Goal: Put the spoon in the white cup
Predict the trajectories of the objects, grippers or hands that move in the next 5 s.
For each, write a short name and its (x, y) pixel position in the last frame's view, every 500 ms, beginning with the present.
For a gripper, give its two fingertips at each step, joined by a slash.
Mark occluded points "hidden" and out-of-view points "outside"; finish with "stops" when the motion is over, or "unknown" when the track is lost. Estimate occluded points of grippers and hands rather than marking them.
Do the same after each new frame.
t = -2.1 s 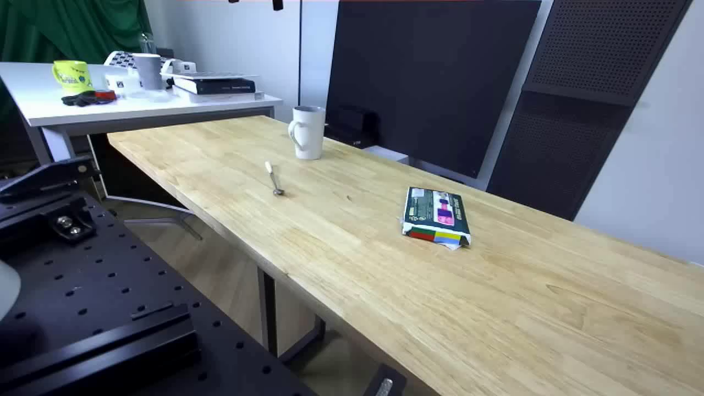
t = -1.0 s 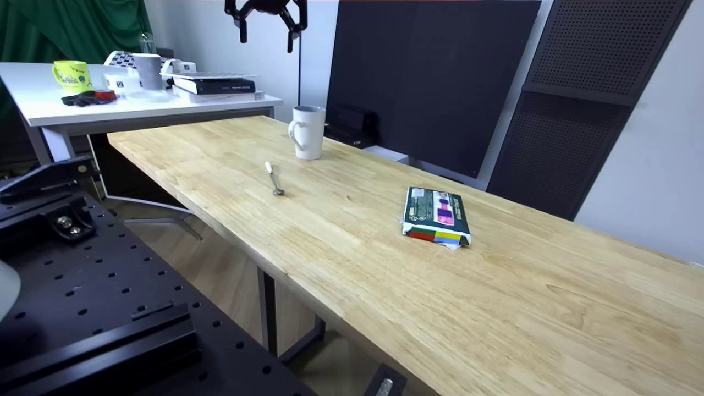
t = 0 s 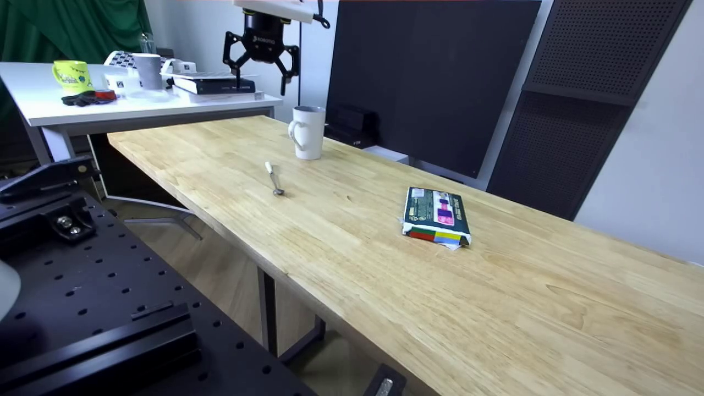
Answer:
gripper: (281, 95)/(241, 89) (281, 110)/(242, 105) (281, 125)/(244, 120) (281, 136)/(244, 132) (280, 138)/(244, 134) (280, 138)/(244, 134) (281, 138)/(244, 135) (281, 139)/(245, 138) (281, 139)/(245, 138) (270, 162)/(233, 159) (275, 169)/(238, 167)

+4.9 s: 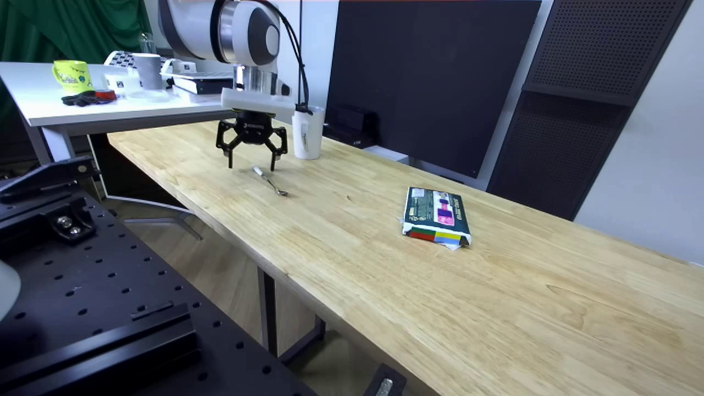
metal spoon with white handle: (269, 181) (268, 181) (270, 181) (270, 166) (280, 128) (288, 83) (317, 48) (339, 37) (351, 35) (341, 40) (313, 52)
gripper: (272, 169)/(234, 167) (279, 171)/(250, 170) (273, 170)/(264, 169) (275, 168)/(270, 168) (289, 133)/(283, 133) (288, 94)/(282, 94) (325, 58)/(319, 58) (342, 31)/(337, 32) (357, 12)/(352, 13) (346, 14)/(342, 15) (318, 26)/(313, 26)

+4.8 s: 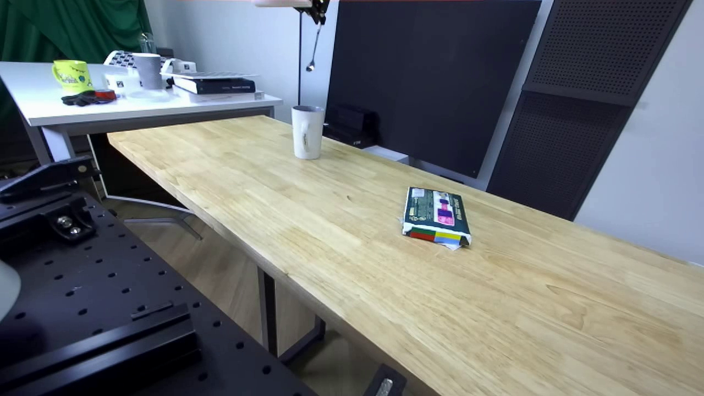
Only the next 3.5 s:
metal spoon with white handle: (315, 46) (310, 60) (310, 73) (309, 86) (313, 106) (315, 120) stops
gripper: (323, 20)/(318, 20) (318, 35)/(313, 35) (318, 48)/(314, 48) (318, 62)/(314, 62) (321, 72)/(314, 71) (322, 60)/(300, 59) (297, 42)/(265, 33) (304, 57)/(270, 44)

